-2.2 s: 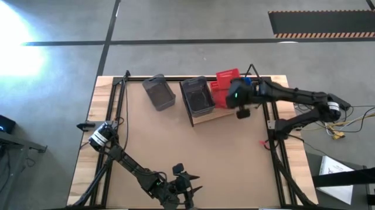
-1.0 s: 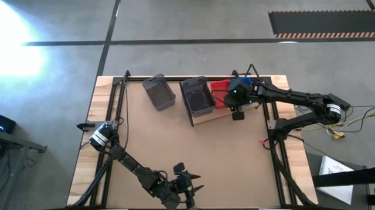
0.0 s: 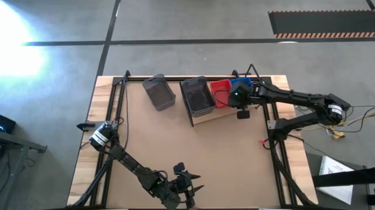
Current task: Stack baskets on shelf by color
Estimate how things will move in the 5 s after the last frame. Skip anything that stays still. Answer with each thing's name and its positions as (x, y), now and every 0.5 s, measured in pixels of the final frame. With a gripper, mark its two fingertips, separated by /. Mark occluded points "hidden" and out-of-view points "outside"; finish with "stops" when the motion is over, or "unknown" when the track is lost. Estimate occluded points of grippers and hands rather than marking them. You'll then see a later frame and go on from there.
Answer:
robot's right gripper: (234, 102)/(234, 99) (227, 98)/(227, 96) (230, 99)/(230, 99) (234, 95)/(234, 95) (231, 97)/(231, 97) (234, 98)/(234, 98) (243, 90)/(243, 90) (242, 96)/(242, 96) (239, 96)/(239, 96) (238, 96)/(238, 96) (234, 97)/(234, 97)

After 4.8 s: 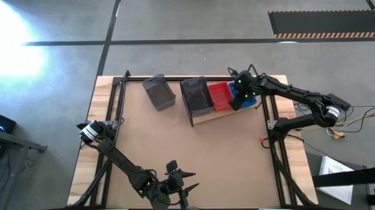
gray translucent basket: (159, 92) (159, 92) (159, 92) (159, 92) (159, 92) (161, 96) (167, 113) (174, 122) (200, 91) (199, 80) (197, 88)
robot's left gripper: (196, 174)/(199, 183) (196, 174)/(199, 183) (189, 155)/(193, 163) (169, 112)/(173, 118) (163, 102)/(166, 107) (164, 106)/(166, 109) (171, 127)/(171, 127) (167, 140)/(167, 140) (201, 115)/(201, 115) (202, 93)/(202, 93) (197, 106)/(197, 106)
robot's right gripper: (235, 97)/(235, 97) (236, 94)/(236, 94) (237, 101)/(237, 100) (231, 157)/(231, 157) (230, 192)/(230, 192) (227, 202)/(227, 202) outside outside stops

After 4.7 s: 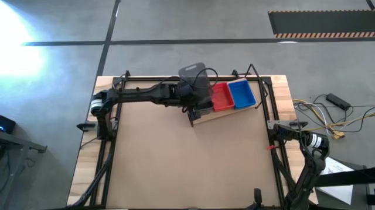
gray translucent basket: (196, 84) (198, 90) (200, 97) stops
robot's left gripper: (198, 100)/(198, 100) (198, 108)/(198, 108) (200, 111)/(200, 111) (203, 106)/(205, 112) (203, 137)/(204, 141) (195, 169)/(195, 172) (187, 152)/(188, 155) (166, 124)/(167, 127) (144, 117)/(144, 119) (148, 123)/(148, 126) (149, 123)/(149, 126)
robot's right gripper: outside outside outside outside (240, 202)/(240, 202) (223, 177)/(223, 177) (235, 129)/(235, 129) (244, 126)/(244, 126) (241, 130)/(241, 130) (239, 132)/(239, 132) (237, 125)/(237, 125)

